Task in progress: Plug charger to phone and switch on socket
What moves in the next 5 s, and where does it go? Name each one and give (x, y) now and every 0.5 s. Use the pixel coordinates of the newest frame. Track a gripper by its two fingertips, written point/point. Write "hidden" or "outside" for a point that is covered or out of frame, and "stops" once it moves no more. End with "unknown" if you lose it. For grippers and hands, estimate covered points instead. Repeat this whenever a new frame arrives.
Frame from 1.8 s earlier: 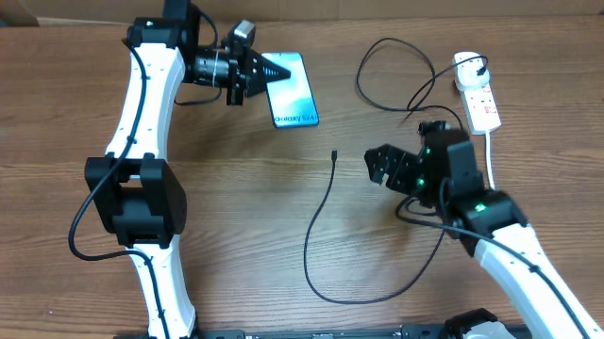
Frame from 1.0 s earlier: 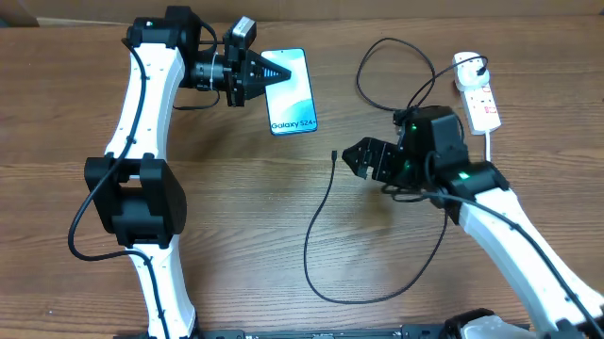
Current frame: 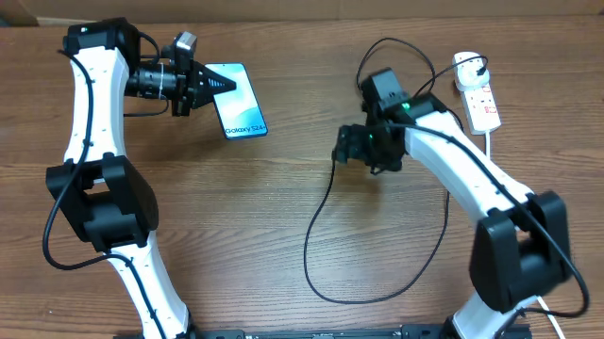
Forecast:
robot's right gripper: (337, 154)/(372, 161) (338, 152)/(367, 157) (330, 157)/(354, 162) (333, 160)/(353, 163) (328, 159)/(345, 161) (329, 159)/(344, 161) (331, 163)/(344, 164) (334, 163)/(341, 164) stops

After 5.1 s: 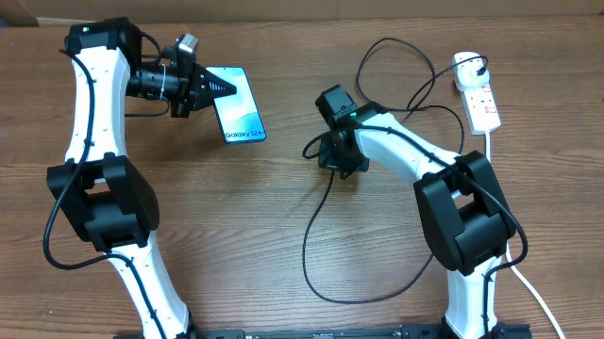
blue-screen Galaxy phone: (236, 105) (236, 105) (239, 103) (256, 93) (276, 84) (300, 84) (305, 88) (308, 91) (310, 94) stops
robot's left gripper: (234, 92)/(234, 91) (234, 91)/(234, 91) (234, 90)/(234, 90) (248, 79)/(248, 79) (274, 70)/(274, 70) (297, 71)/(297, 71) (305, 74)/(305, 74) (307, 78)/(307, 78) (305, 82)/(305, 82) stops
robot's right gripper: (338, 165)/(338, 165) (340, 164)/(340, 164) (350, 167)/(350, 167) (349, 166)/(349, 166) (331, 167)/(331, 167) (328, 163)/(328, 163) (326, 159)/(326, 159) (326, 157)/(326, 157) (327, 157)/(327, 157) (327, 158)/(327, 158) (321, 161)/(321, 161)

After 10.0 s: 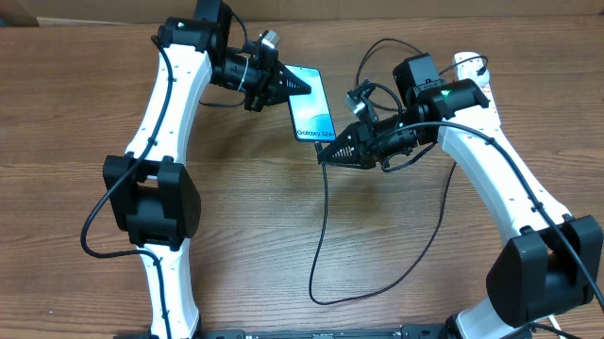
robot's right gripper: (322, 159)/(322, 159) (322, 160)/(322, 160) (320, 159)/(321, 160) (316, 152)/(326, 161) (318, 150)/(334, 160) (322, 151)/(331, 157) (321, 151)/(328, 156) (316, 155)/(321, 159) stops

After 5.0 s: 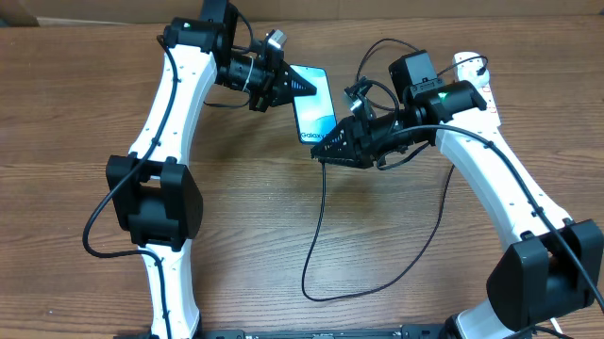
robot's left gripper: (313, 92)/(313, 92) (310, 92)/(310, 91) (310, 92)/(310, 91) (311, 91)/(311, 91) (311, 90)/(311, 90) (312, 90)/(312, 90) (312, 89)/(312, 89) (312, 90)/(312, 90) (315, 91)/(315, 91) (297, 92)/(297, 92) (298, 92)/(299, 92)
robot's right gripper: (315, 154)/(320, 158) (322, 151)/(324, 153) (322, 151)/(324, 153) (321, 150)/(323, 153) (321, 151)/(322, 152) (321, 151)/(321, 151) (321, 149)/(321, 149) (314, 141)/(325, 154) (313, 138)/(336, 155) (345, 121)/(368, 142) (361, 121)/(384, 143)

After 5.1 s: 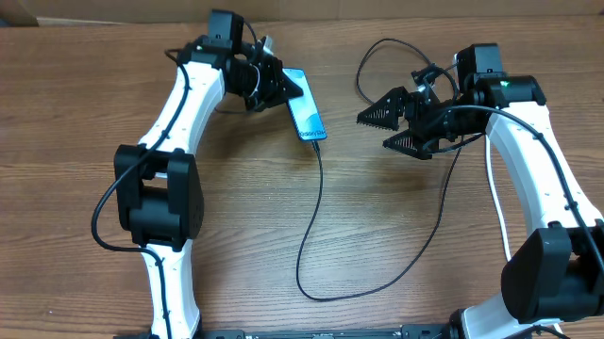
blue-screen Galaxy phone: (304, 105) (306, 121) (306, 116) (308, 122) (307, 121) (296, 122) stops
robot's left gripper: (300, 95)/(300, 94) (302, 112)/(302, 111) (301, 106)/(302, 105) (305, 112)/(305, 112) (300, 111)/(302, 109) (286, 116)/(291, 112) (282, 119)/(292, 109) (269, 122)/(282, 113) (251, 112)/(263, 106) (226, 58)/(242, 50) (145, 82)/(199, 64)
robot's right gripper: (361, 121)/(384, 143) (361, 123)/(384, 144) (361, 123)/(384, 144) (361, 124)/(385, 145) (361, 124)/(385, 145) (361, 124)/(385, 146) (361, 125)/(385, 146) (363, 127)/(389, 148) (365, 129)/(393, 150) (374, 140)/(407, 159) (392, 127)/(432, 144)

